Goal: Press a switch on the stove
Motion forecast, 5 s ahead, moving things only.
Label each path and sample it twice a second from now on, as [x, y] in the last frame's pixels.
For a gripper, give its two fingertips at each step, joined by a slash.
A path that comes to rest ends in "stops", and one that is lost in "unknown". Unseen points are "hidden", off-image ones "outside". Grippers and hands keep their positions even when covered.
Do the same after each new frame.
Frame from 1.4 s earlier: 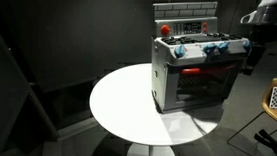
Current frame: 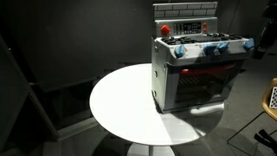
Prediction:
black robot gripper: [255, 57]/[258, 58] [242, 37]/[245, 39] [230, 22]/[232, 23] [222, 22]/[224, 23] [216, 21]/[218, 22] [211, 22]/[213, 23] [208, 24]/[209, 25] [206, 25]/[207, 26] [204, 25]/[206, 26] [208, 24]/[212, 23] [219, 24]/[233, 19]

